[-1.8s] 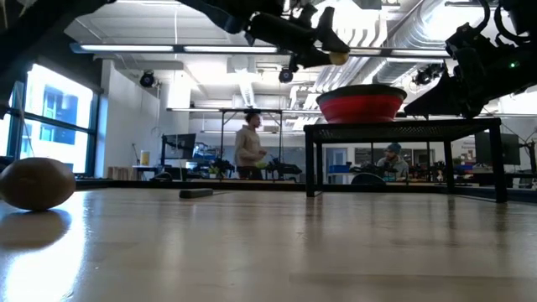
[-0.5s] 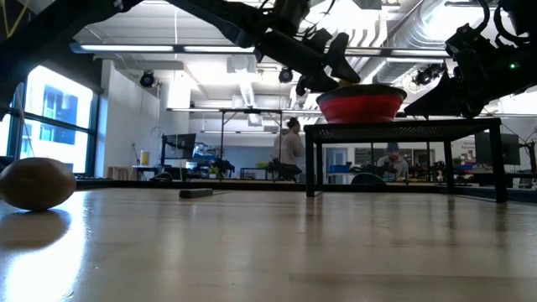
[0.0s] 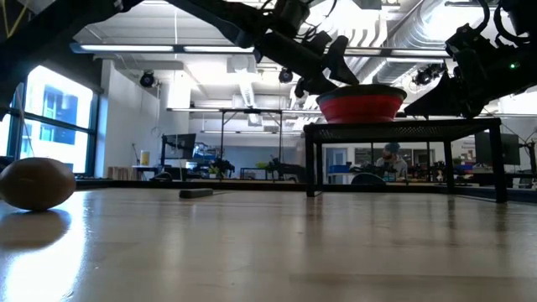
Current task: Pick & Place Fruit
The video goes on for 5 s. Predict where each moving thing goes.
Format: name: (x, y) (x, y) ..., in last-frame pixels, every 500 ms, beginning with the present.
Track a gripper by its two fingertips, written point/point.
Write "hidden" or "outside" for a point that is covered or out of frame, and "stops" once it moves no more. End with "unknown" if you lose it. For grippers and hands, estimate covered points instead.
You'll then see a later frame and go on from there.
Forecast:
robot's left gripper: (343, 92)/(356, 83) (347, 82)/(360, 72) (351, 56)/(363, 45) (352, 46)/(364, 35) (347, 53)/(356, 41) (350, 24)/(352, 20) (354, 21)/(354, 21) (348, 34)/(348, 34) (275, 35)/(275, 35) (233, 18)/(233, 18) (228, 26)/(228, 26)

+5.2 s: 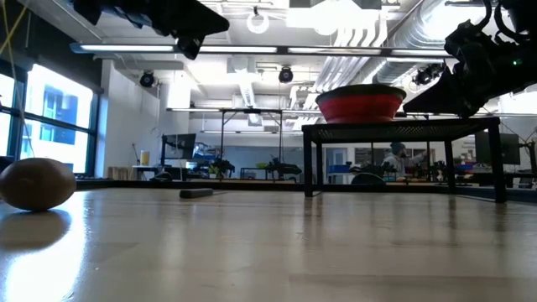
robot's left gripper: (227, 27)/(227, 27) (224, 30)/(224, 30) (223, 33)/(223, 33) (189, 45)/(189, 45) (147, 87)/(147, 87) (107, 104)/(107, 104) (153, 64)/(153, 64) (175, 24)/(175, 24) (107, 50)/(107, 50) (107, 52)/(110, 50) (96, 57)/(122, 46)

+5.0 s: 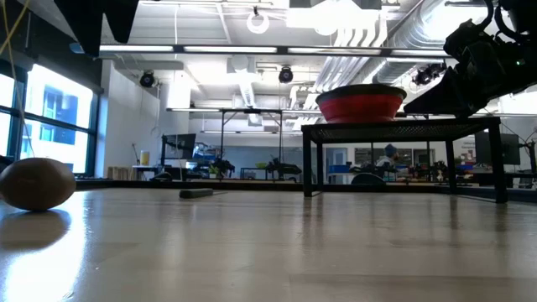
brown kiwi: (37, 184) (37, 184) (37, 184) (39, 184) (43, 184) (43, 184) (43, 184) (43, 184) (44, 184) (48, 184) (52, 184)
robot's left gripper: (96, 57)/(122, 46) (99, 58)/(121, 45) (49, 125)/(65, 124) (28, 162)/(41, 167) (30, 185)/(42, 190) (42, 186)/(56, 190) (42, 186)/(56, 190) (42, 186)/(56, 190) (44, 187)/(55, 190) (47, 187)/(57, 189) (54, 187)/(62, 188)

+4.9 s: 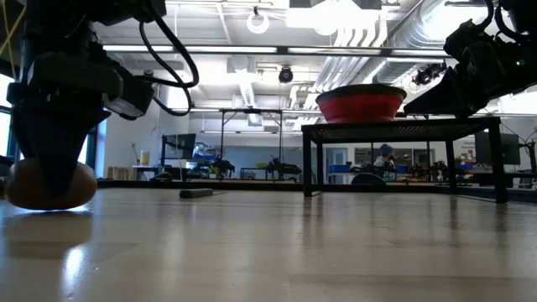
brown kiwi: (51, 184) (53, 184) (84, 180) (186, 133) (266, 83) (300, 48) (309, 29) (307, 29) (312, 18) (317, 7) (308, 17)
robot's left gripper: (52, 187)/(62, 188) (55, 187)/(62, 188) (85, 187)/(92, 183) (179, 161)/(191, 146) (269, 91)/(285, 69) (294, 61)/(310, 42) (307, 41)/(320, 21) (305, 40)/(317, 22) (312, 33)/(322, 13) (318, 16)/outside (308, 25)/(318, 6)
robot's right gripper: (405, 113)/(405, 113) (405, 113)/(405, 113) (404, 113)/(404, 113) (405, 113)/(405, 113) (405, 113)/(405, 113) (405, 114)/(405, 114) (405, 114)/(405, 114) (405, 114)/(405, 114) (397, 86)/(397, 86) (396, 73)/(396, 73) (395, 69)/(395, 69)

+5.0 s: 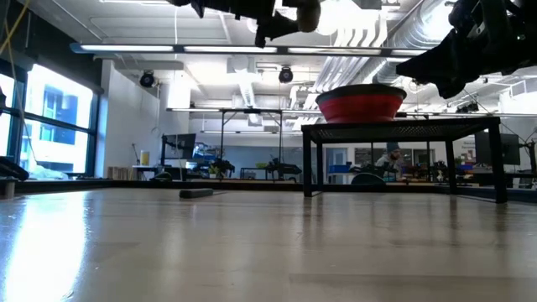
brown kiwi: (308, 17) (315, 20) (331, 45) (347, 70) (348, 77) hidden hidden hidden hidden hidden hidden
robot's left gripper: (308, 25)/(318, 6) (314, 28)/(323, 10) (338, 40)/(349, 26) (345, 74)/(356, 62) (345, 80)/(357, 69) (343, 84)/(357, 72) (349, 80)/(360, 66) (353, 68)/(359, 59) (354, 66)/(356, 63) (367, 44)/(367, 44) (355, 11)/(355, 11)
robot's right gripper: (395, 69)/(395, 69) (395, 66)/(395, 66) (395, 69)/(395, 69) (395, 71)/(395, 71) (395, 71)/(395, 71) (395, 71)/(395, 71) (395, 71)/(395, 71) (395, 71)/(395, 71) (396, 71)/(396, 71) (396, 74)/(396, 74) (397, 83)/(397, 83)

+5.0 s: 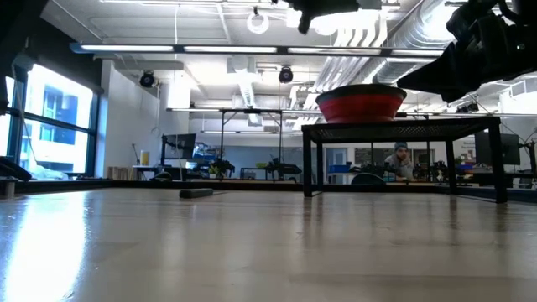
robot's left gripper: (355, 11)/(355, 11) (362, 30)/(362, 30) (349, 22)/(349, 22) (341, 40)/(341, 40) (342, 38)/(342, 38) (342, 40)/(342, 40) (342, 40)/(342, 40) (332, 51)/(332, 51) (281, 35)/(281, 35) (272, 42)/(272, 42) (269, 51)/(269, 51)

